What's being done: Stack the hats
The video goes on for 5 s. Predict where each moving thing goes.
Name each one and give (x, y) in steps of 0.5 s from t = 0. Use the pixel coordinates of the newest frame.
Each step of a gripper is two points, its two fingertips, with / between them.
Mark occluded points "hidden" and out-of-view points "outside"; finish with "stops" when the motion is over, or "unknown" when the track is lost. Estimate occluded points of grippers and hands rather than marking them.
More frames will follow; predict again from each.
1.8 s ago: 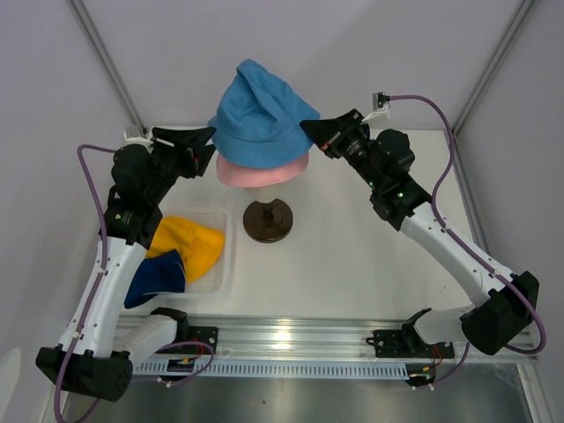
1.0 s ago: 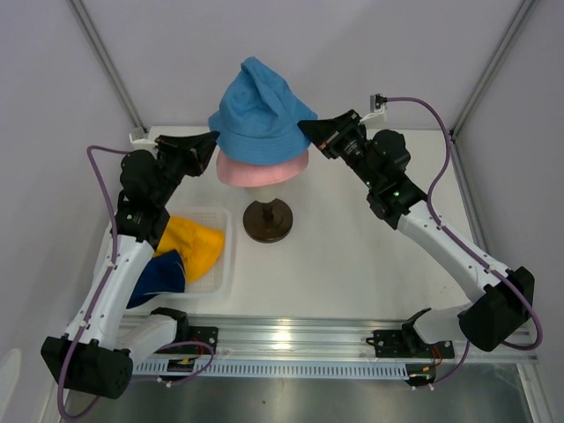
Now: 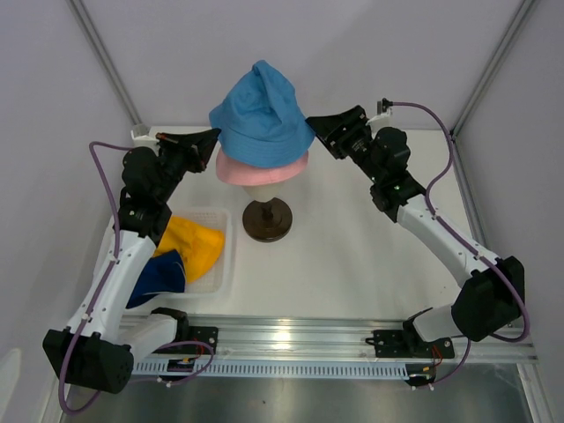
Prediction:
light blue bucket hat: (262, 118) (259, 119) (248, 124) (244, 130) (245, 132) (244, 133) (244, 136) (243, 139) (251, 132) (256, 130) (258, 133)
pink bucket hat: (262, 146) (260, 147) (252, 150) (249, 152) (249, 152) (249, 152) (249, 152) (249, 153) (256, 146) (260, 143) (261, 145)
robot's left gripper: (218, 130)/(218, 130) (219, 129)/(219, 129) (207, 140)/(207, 140) (205, 159)/(205, 159) (207, 161)/(207, 161) (207, 161)/(207, 161) (202, 170)/(202, 170) (208, 174)/(208, 174) (190, 178)/(197, 168) (186, 155)/(193, 143) (208, 154)/(211, 142)
robot's right gripper: (309, 118)/(315, 129) (298, 121)/(302, 131) (303, 124)/(303, 124) (308, 118)/(315, 126) (292, 115)/(299, 125) (281, 117)/(281, 117) (279, 121)/(279, 121) (284, 127)/(284, 127) (285, 119)/(285, 119) (278, 113)/(278, 113) (277, 115)/(277, 115)

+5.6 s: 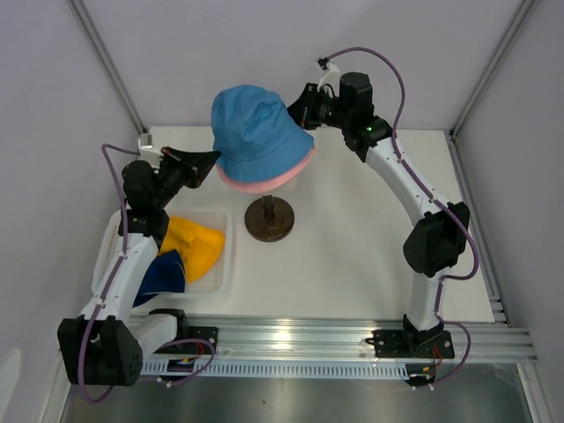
light blue bucket hat: (260, 136) (261, 138) (262, 140) (266, 140) (271, 137) stops
yellow bucket hat: (183, 247) (183, 247) (183, 247) (183, 247) (183, 247) (183, 247) (183, 247) (183, 247) (184, 247) (183, 238) (166, 179)
pink bucket hat: (263, 148) (263, 150) (265, 152) (268, 152) (273, 148) stops
robot's left gripper: (219, 153)/(219, 153) (222, 161)/(222, 161) (222, 164)/(222, 164) (227, 160)/(227, 160) (233, 148)/(234, 147) (191, 165)/(211, 151) (153, 246)/(173, 221) (151, 253)/(166, 226) (178, 236)/(187, 223) (185, 222)/(185, 222) (147, 161)/(147, 161)
robot's right gripper: (279, 118)/(279, 118) (281, 120)/(281, 120) (282, 121)/(282, 121) (291, 126)/(291, 126) (308, 133)/(308, 133) (340, 141)/(362, 147) (352, 186)/(372, 193) (349, 192)/(369, 197) (349, 193)/(369, 199) (353, 181)/(373, 186) (354, 121)/(371, 116)

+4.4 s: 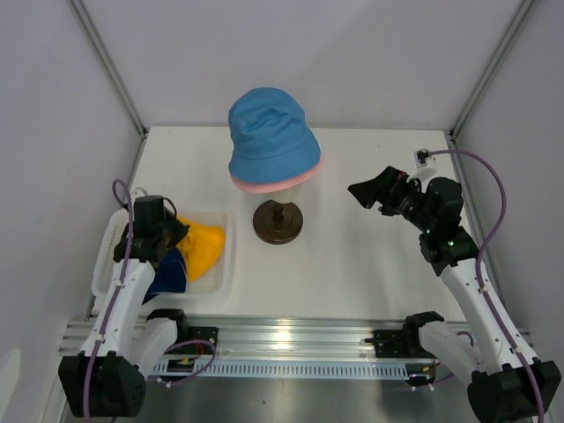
light blue bucket hat: (272, 137) (272, 137) (272, 137) (272, 137) (272, 137) (273, 138) (274, 139) (280, 141) (282, 141) (280, 146) (280, 145)
yellow bucket hat: (185, 246) (168, 187) (177, 165) (188, 145) (196, 118) (218, 104) (253, 115) (275, 124) (279, 124) (275, 133) (277, 133)
robot's left gripper: (185, 227)/(185, 227) (149, 167)/(149, 167) (166, 128)/(166, 128) (177, 111)/(177, 111) (175, 98)/(175, 98) (197, 72)/(199, 70) (179, 102)/(205, 90) (187, 159)/(206, 142) (214, 159)/(223, 143) (222, 173)/(226, 155) (226, 170)/(227, 152)
robot's right gripper: (351, 186)/(371, 191) (360, 125)/(378, 122) (269, 124)/(276, 111) (217, 112)/(229, 110) (201, 79)/(201, 79) (247, 70)/(247, 70) (291, 80)/(291, 80) (322, 111)/(322, 111) (322, 113)/(323, 113) (315, 124)/(315, 124) (318, 125)/(318, 125)

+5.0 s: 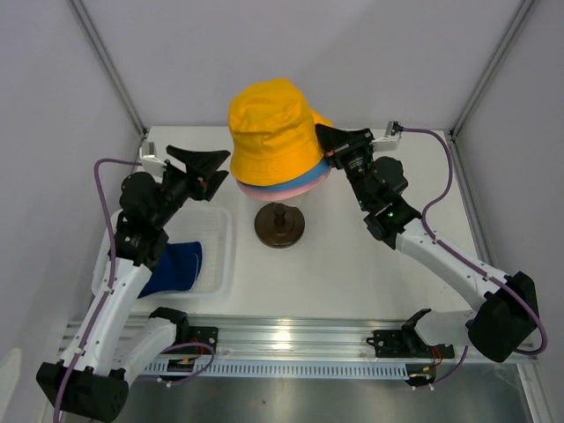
light blue bucket hat: (280, 145) (281, 144) (282, 142) (283, 137) (281, 129) (282, 130) (282, 131) (281, 132) (281, 132) (279, 133) (277, 134)
yellow bucket hat: (277, 133) (278, 131) (279, 129) (281, 124) (281, 111) (281, 114) (281, 116) (280, 120) (279, 123) (274, 124) (271, 126)
pink bucket hat: (281, 156) (282, 154) (282, 153) (284, 148) (282, 141) (283, 142) (283, 142) (282, 142) stops
hat stand with round brown base: (280, 195) (280, 194) (281, 193) (283, 189) (283, 184) stops
robot's left gripper: (226, 170)/(227, 152) (238, 162)/(238, 154) (238, 153)/(238, 153) (240, 145)/(240, 145) (243, 121)/(243, 121) (243, 127)/(243, 127) (243, 130)/(243, 130) (240, 139)/(240, 139) (238, 144)/(238, 144) (247, 165)/(247, 165) (219, 177)/(228, 170)
robot's right gripper: (318, 125)/(318, 125) (318, 124)/(318, 124) (325, 128)/(328, 134) (337, 124)/(342, 135) (327, 117)/(329, 129) (325, 120)/(327, 133) (322, 127)/(322, 127) (324, 127)/(324, 127) (324, 128)/(324, 128) (307, 104)/(308, 104) (298, 104)/(299, 105)

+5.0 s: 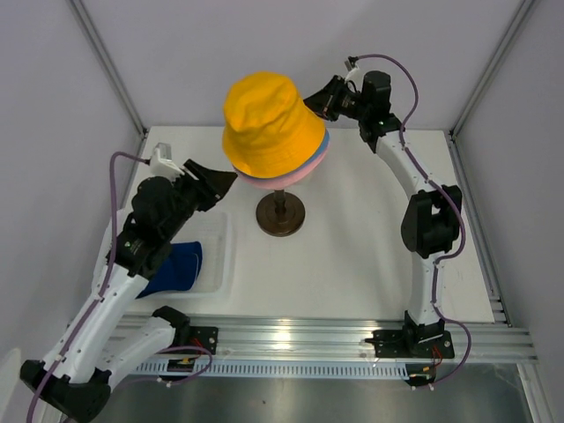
robot's left gripper: (224, 180)/(233, 173) (211, 151)/(217, 141) (224, 145)/(228, 136) (229, 136)/(230, 134) (231, 138)/(231, 138) (231, 140)/(231, 140) (232, 143)/(232, 143) (232, 153)/(232, 153) (235, 175)/(235, 175) (208, 156)/(212, 147) (221, 145)/(221, 136)
robot's right gripper: (299, 105)/(300, 106) (303, 93)/(305, 96) (343, 101)/(351, 110) (344, 114)/(353, 120) (322, 126)/(330, 131) (318, 125)/(325, 130) (317, 126)/(318, 126) (316, 122)/(316, 122) (314, 119)/(314, 119) (309, 108)/(309, 109) (309, 108)/(309, 108)

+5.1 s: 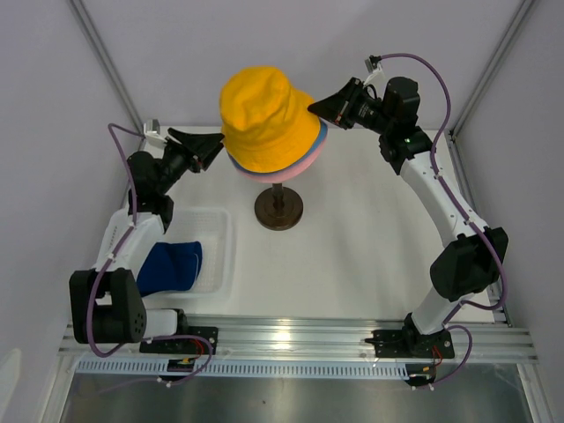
robot's left gripper: (222, 142)/(221, 134) (226, 135)/(225, 133) (227, 137)/(227, 137) (230, 140)/(230, 140) (232, 166)/(232, 166) (212, 169)/(221, 161) (148, 224)/(169, 201) (149, 276)/(162, 245) (145, 284)/(154, 250) (144, 260)/(165, 234) (151, 264)/(165, 247)
robot's right gripper: (309, 108)/(309, 109) (308, 108)/(308, 108) (307, 108)/(307, 108) (307, 108)/(307, 108) (308, 108)/(308, 108) (315, 102)/(329, 111) (372, 133)/(393, 138) (353, 182)/(371, 186) (352, 180)/(371, 185) (351, 179)/(368, 185) (350, 182)/(367, 189)

